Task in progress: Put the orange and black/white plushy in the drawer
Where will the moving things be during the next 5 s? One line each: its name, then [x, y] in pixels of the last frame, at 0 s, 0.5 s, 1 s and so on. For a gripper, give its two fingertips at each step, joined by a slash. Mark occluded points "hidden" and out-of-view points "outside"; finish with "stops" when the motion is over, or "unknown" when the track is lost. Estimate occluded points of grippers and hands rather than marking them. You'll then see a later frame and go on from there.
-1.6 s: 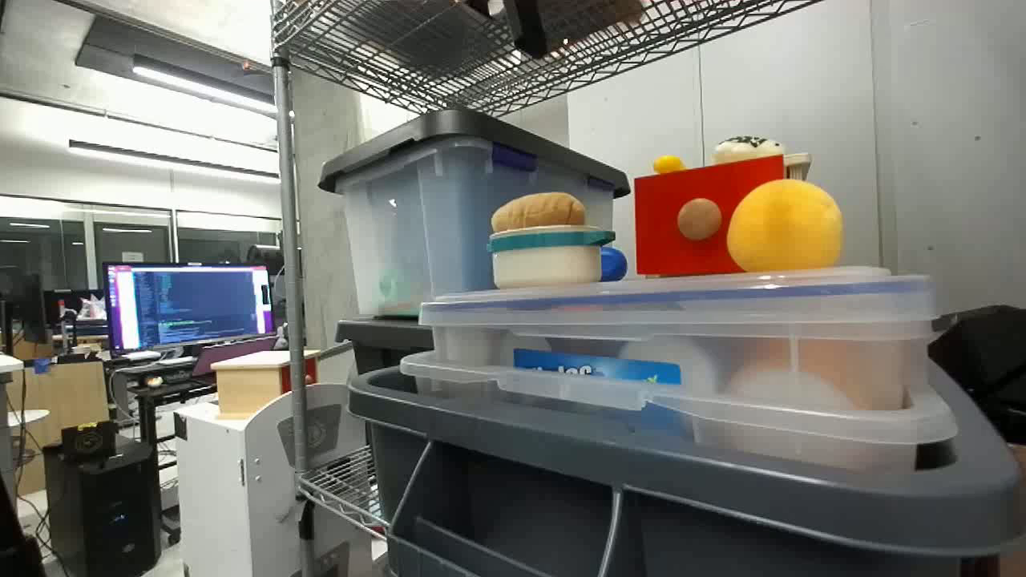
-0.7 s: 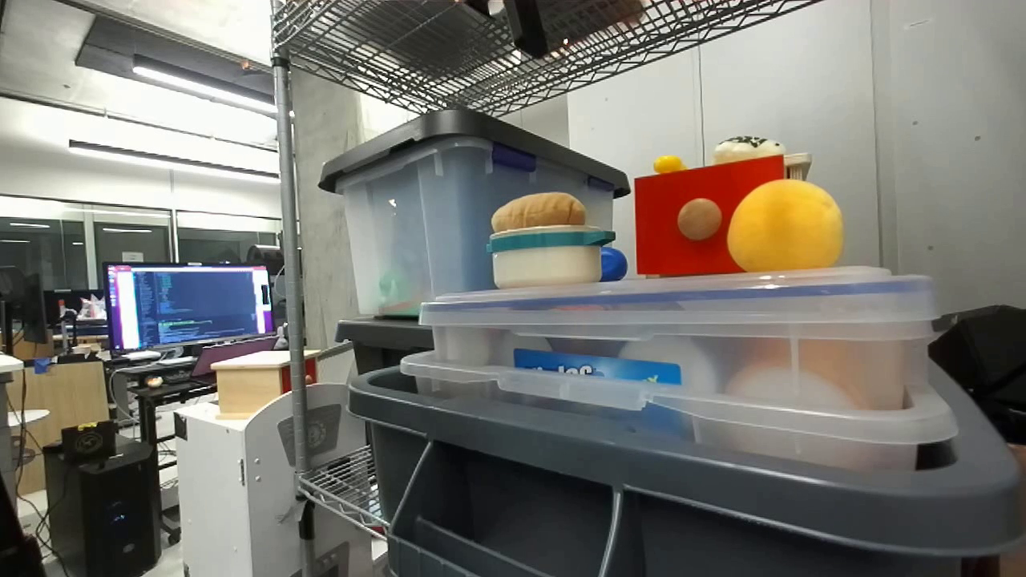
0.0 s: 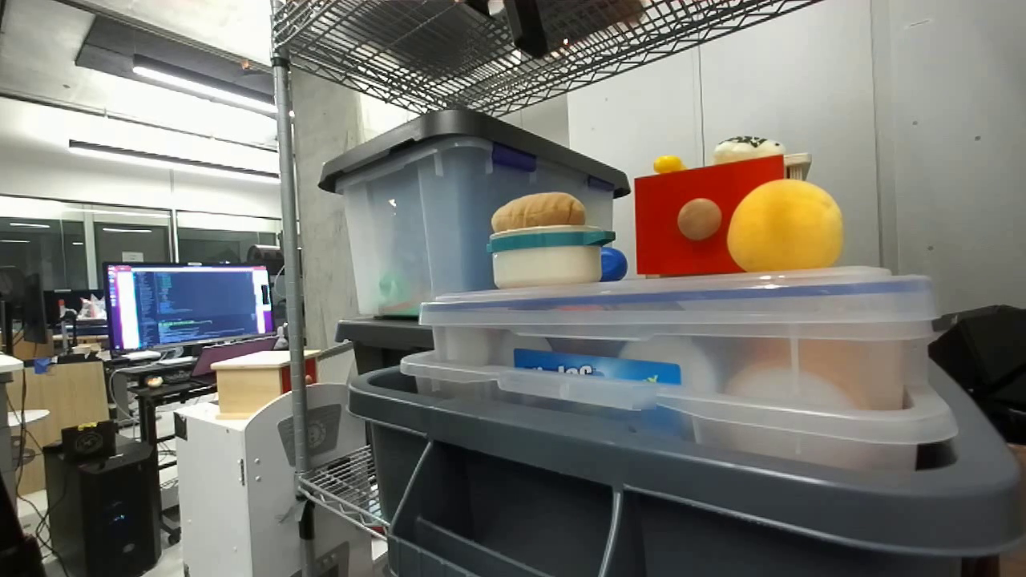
gripper: outside/[542, 45] outside/[549, 49] outside/[589, 16] outside/[589, 23] outside/[558, 68] outside/[613, 24] outside/[661, 58] [890, 86]/[701, 142] [894, 115]/[708, 164] [877, 143]/[701, 185] [891, 202]/[722, 232]

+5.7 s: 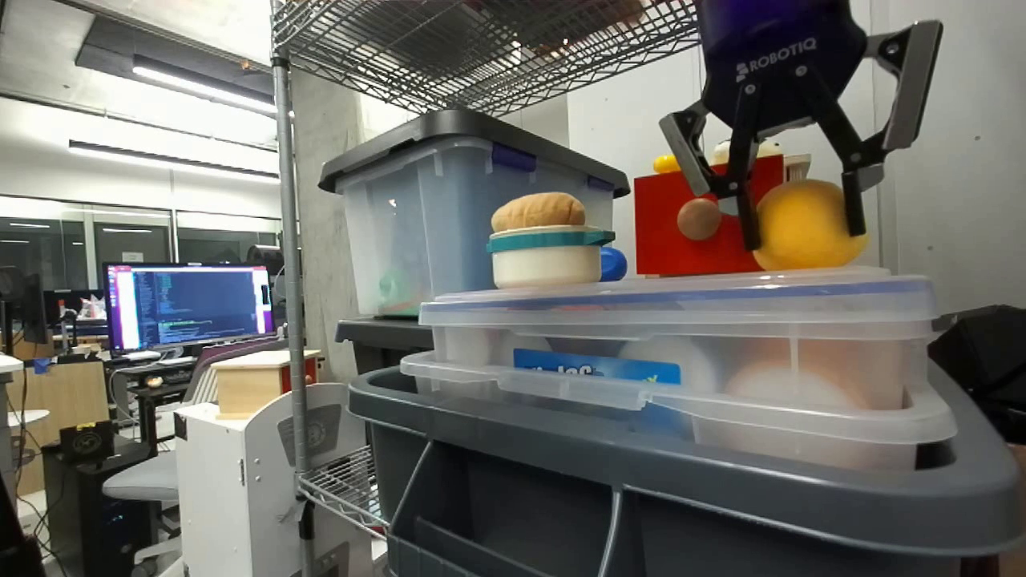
orange plush ball: [808, 226] [815, 216] [822, 206] [812, 167] [770, 94] [733, 83] [702, 104] [717, 125] [726, 125] [732, 122] [739, 144]
gripper: [856, 237]/[759, 251] [826, 242]/[792, 247] [834, 236]/[806, 241] [833, 184]/[804, 190] [779, 91]/[753, 99] [747, 89]/[723, 96] [712, 114]/[690, 120] [728, 137]/[707, 142] [738, 136]/[718, 141] [754, 127]/[711, 140] [789, 91]/[684, 125]

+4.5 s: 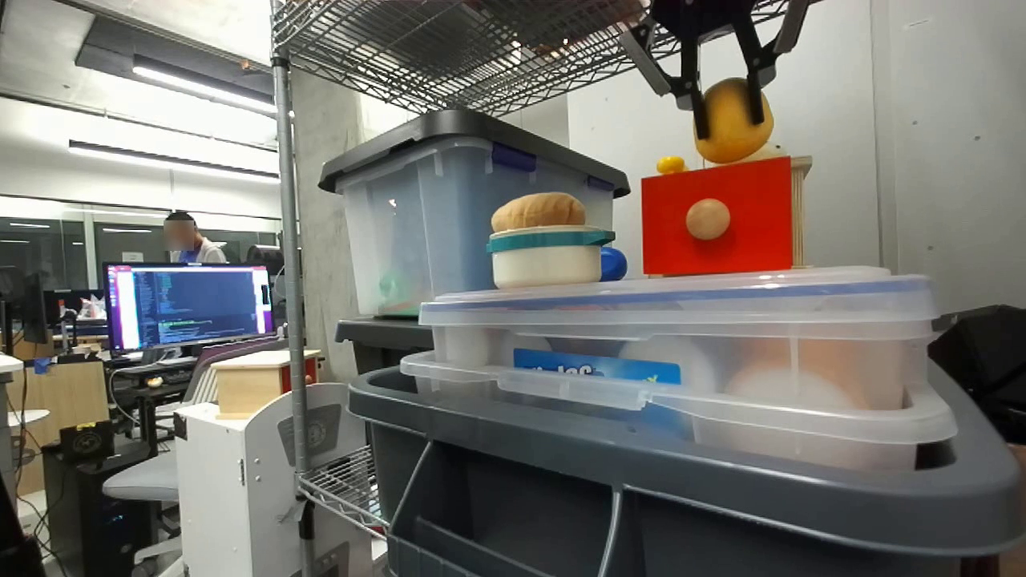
orange plush ball: [733, 122] [740, 146] [744, 160] [744, 160] [744, 160] [744, 160] [742, 165] [734, 176] hidden hidden hidden
gripper: [756, 125]/[710, 139] [791, 89]/[682, 124] [799, 82]/[680, 121] [789, 99]/[674, 134] [770, 123]/[663, 152] [766, 131]/[662, 158] [758, 134]/[657, 160] [753, 148]/[653, 171] [753, 172]/[654, 192] [755, 157]/[656, 179] [753, 120]/[654, 147]

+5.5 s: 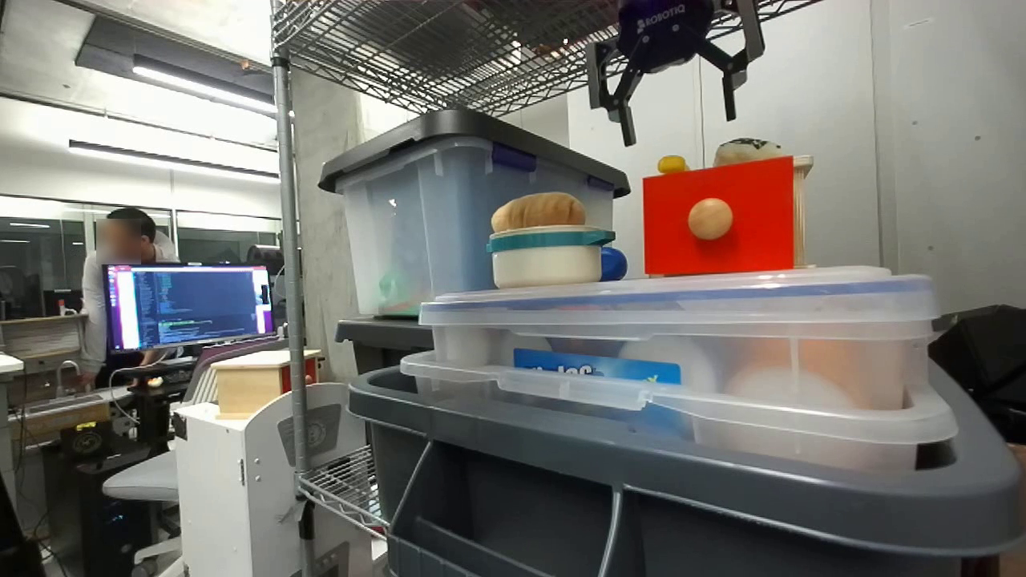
gripper: [728, 122]/[635, 146] [729, 117]/[638, 142] [759, 120]/[665, 146] [781, 125]/[686, 151] [791, 141]/[714, 160] [775, 155]/[754, 160] [765, 155]/[760, 156] stops

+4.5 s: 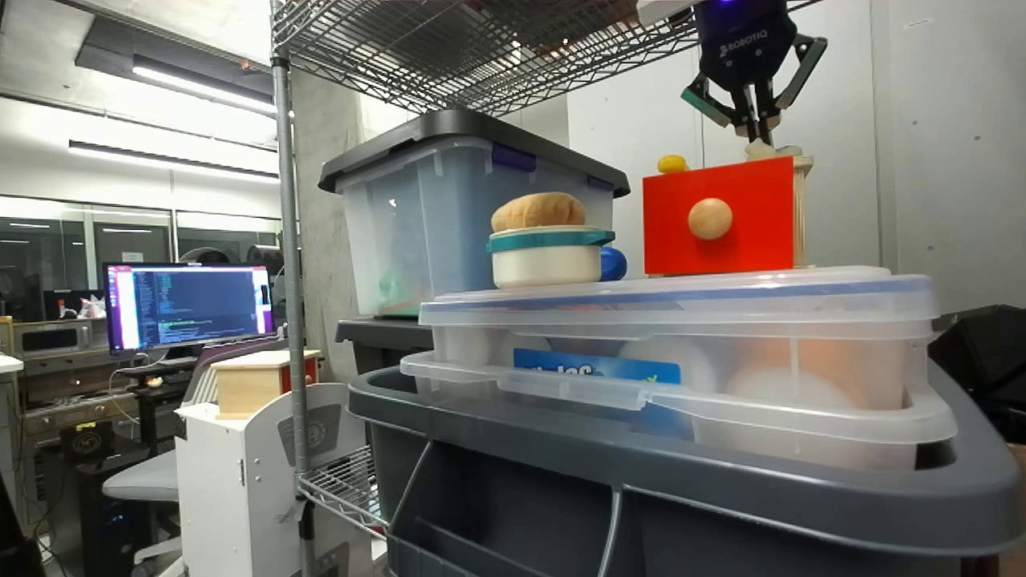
black and white plush: [771, 154] [771, 153] [771, 153] [771, 151] [761, 141] [739, 123] [729, 127] [720, 133] [729, 143] [728, 146] [720, 151]
gripper: [767, 156]/[762, 157] [766, 157]/[761, 158] [767, 156]/[762, 157] [767, 153]/[762, 154] [758, 138]/[752, 139] [735, 119]/[729, 121] [713, 126]/[708, 127] [715, 129]/[709, 131] [725, 140]/[719, 141] [722, 144]/[717, 146] [714, 152]/[709, 153]

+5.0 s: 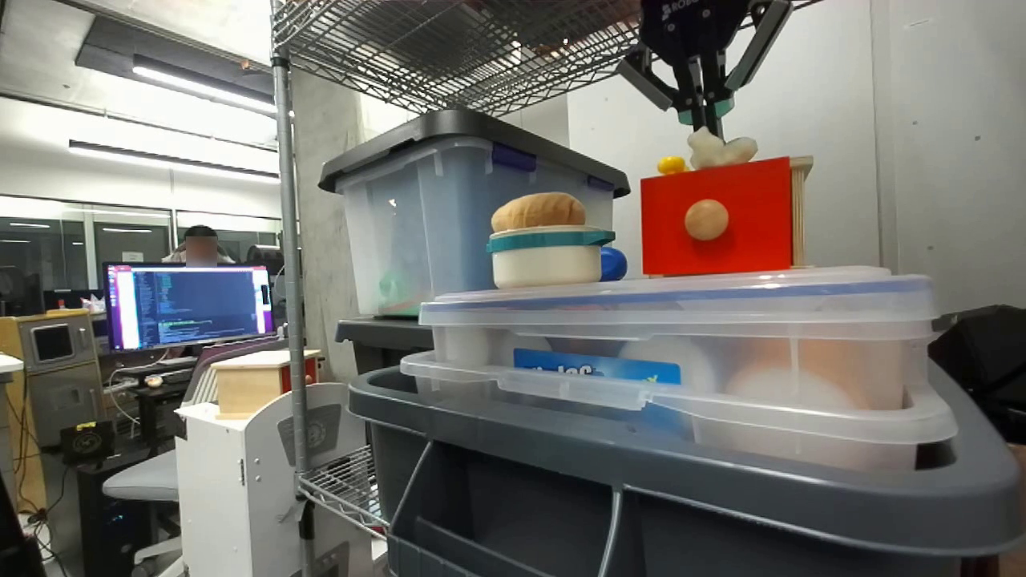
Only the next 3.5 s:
black and white plush: [720, 151] [719, 154] [705, 162] [697, 167] stops
gripper: [714, 152]/[709, 153] [727, 150]/[693, 157] [756, 139]/[665, 159] [765, 131]/[658, 155] [761, 131]/[654, 154] [735, 95]/[622, 125] outside/[540, 51] outside/[381, 6]

